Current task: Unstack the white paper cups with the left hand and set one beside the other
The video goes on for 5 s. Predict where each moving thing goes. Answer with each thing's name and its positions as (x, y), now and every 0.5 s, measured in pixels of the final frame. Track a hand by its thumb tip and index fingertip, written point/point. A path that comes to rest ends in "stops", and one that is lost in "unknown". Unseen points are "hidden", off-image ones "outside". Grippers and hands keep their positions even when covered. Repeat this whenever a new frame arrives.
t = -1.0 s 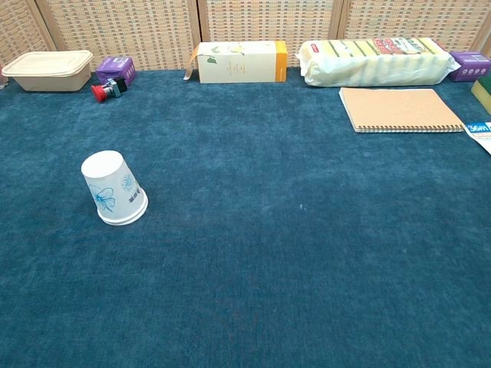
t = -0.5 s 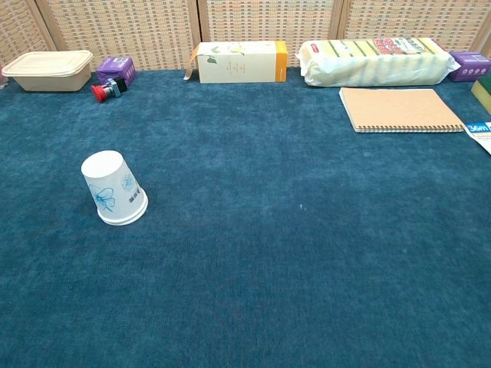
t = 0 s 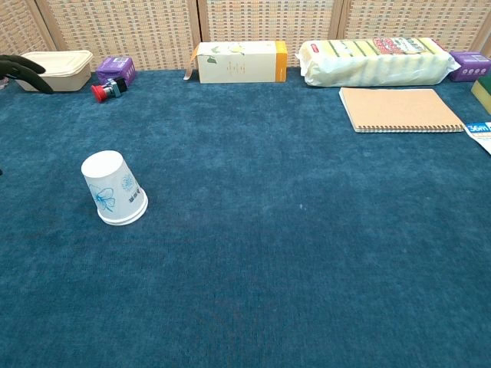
white paper cup with blue flowers: (114, 188) (114, 188) (114, 188) (114, 188) (113, 188) (108, 180) (97, 165) (97, 166) (97, 170) (79, 147) (46, 136)
white paper cup with green leaves: (116, 192) (116, 192) (116, 192) (116, 192) (114, 192) (110, 185) (99, 169) (100, 171) (105, 181) (117, 195) (117, 195)
left robot hand: (2, 173)/(52, 93) (62, 182)/(105, 114) (92, 183)/(124, 137) (97, 186)/(124, 147) (97, 182)/(117, 153) (90, 174)/(111, 144) (74, 159)/(99, 127) (73, 160)/(101, 128) (74, 163)/(101, 133) (51, 138)/(79, 106) (13, 125)/(42, 94)

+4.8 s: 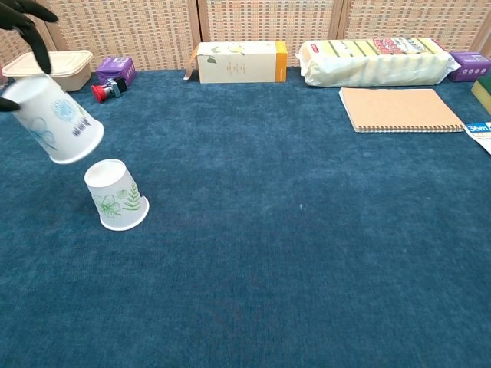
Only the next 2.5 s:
white paper cup with blue flowers: (54, 119) (35, 163) (58, 176) (71, 188) (70, 192) (70, 192)
left robot hand: (19, 107)/(48, 74) (5, 153)/(32, 125) (37, 169)/(62, 141) (55, 177)/(84, 132) (52, 174)/(90, 104) outside

